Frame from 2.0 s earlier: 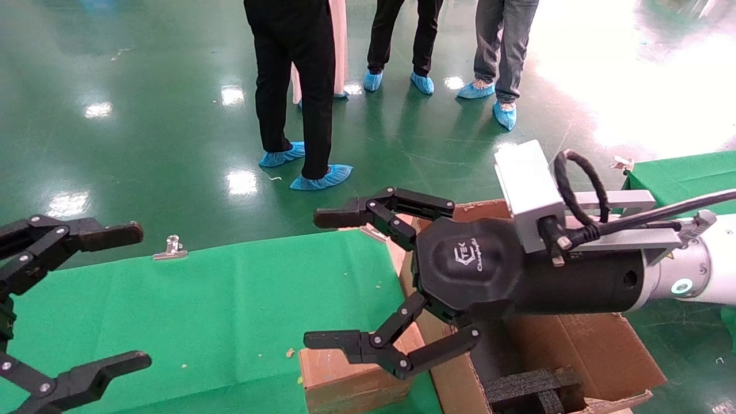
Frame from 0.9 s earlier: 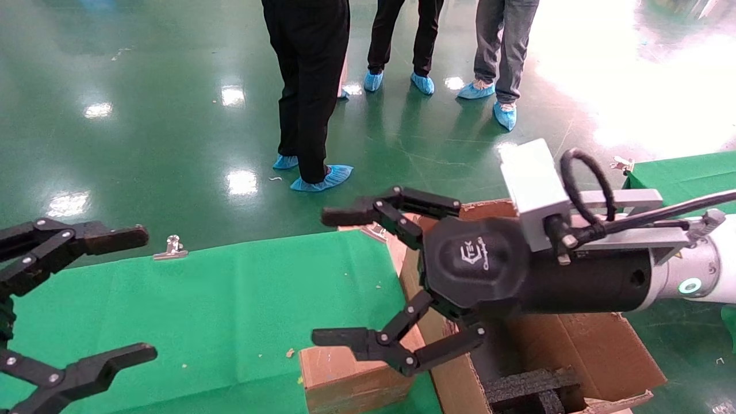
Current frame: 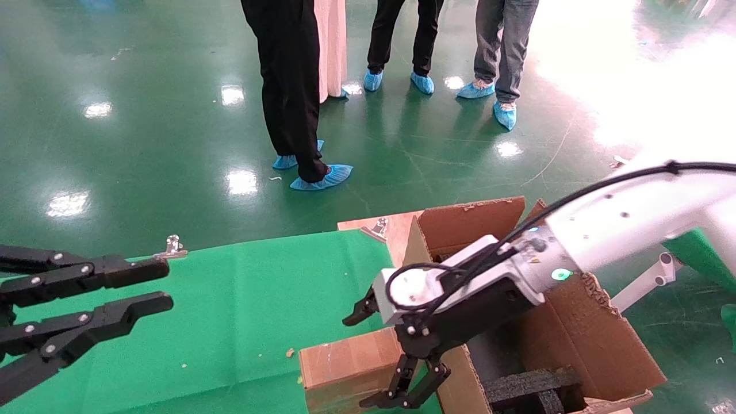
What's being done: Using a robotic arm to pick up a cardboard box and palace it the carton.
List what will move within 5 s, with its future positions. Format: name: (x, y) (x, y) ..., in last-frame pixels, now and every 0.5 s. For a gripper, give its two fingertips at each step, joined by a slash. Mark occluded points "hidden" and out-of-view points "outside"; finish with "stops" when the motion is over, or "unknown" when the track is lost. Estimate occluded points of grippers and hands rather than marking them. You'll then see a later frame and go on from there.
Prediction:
small cardboard box: (359, 371) (359, 371) (359, 371) (360, 375) (361, 379) (366, 369) (362, 266) (438, 230) (531, 252) (568, 286) (566, 285)
robot's left gripper: (58, 360)/(54, 315) (61, 341)/(60, 331) (60, 341)/(59, 330) (58, 356)/(55, 318) (44, 391)/(38, 296) (29, 412)/(24, 287) stops
robot's right gripper: (349, 401)/(335, 335) (368, 394)/(346, 339) (377, 396)/(351, 344) (375, 395)/(350, 345) (369, 392)/(350, 352) (362, 374)/(353, 354) (365, 279)/(359, 264) (430, 221)/(426, 208) (536, 246)/(533, 234) (565, 276)/(561, 265) (557, 274)/(558, 265)

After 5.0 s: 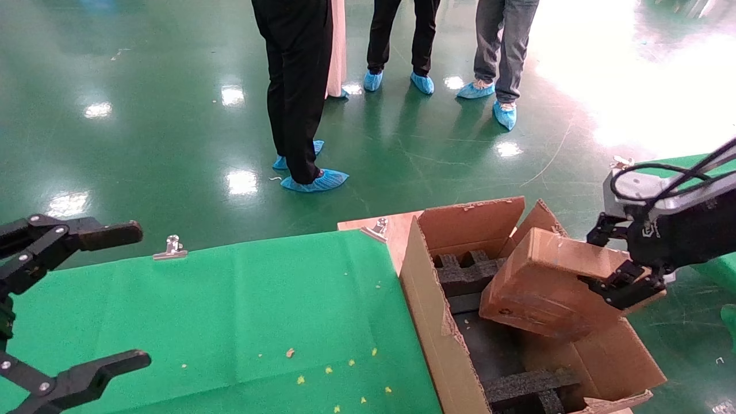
small cardboard box: (566, 285) (582, 301) (585, 309) (585, 298) (581, 295) (572, 299) (562, 304) (557, 308) (553, 316) (552, 324) (552, 327)
robot's right gripper: (557, 274)/(558, 265) (569, 281)/(575, 277) (573, 288)/(580, 285) (571, 280)/(578, 277) (572, 276)/(579, 273) (561, 276)/(569, 274) (548, 281)/(555, 279) (541, 290)/(548, 288) (537, 306)/(544, 303) (538, 322)/(544, 319) (537, 326)/(543, 322)

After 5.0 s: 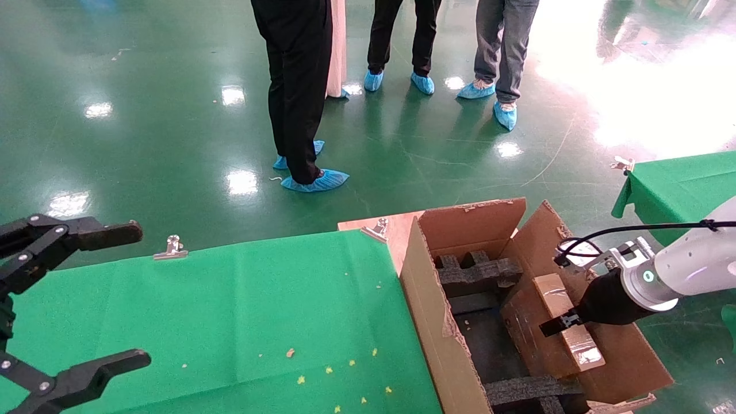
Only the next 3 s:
small cardboard box: (552, 327) (550, 327) (531, 329) (520, 331) stops
robot's right gripper: (537, 326)/(543, 322) (536, 326)/(546, 321) (533, 315)/(554, 304) (506, 248)/(534, 231) (444, 199)/(472, 177) (418, 199)/(444, 175) (361, 228)/(382, 193)

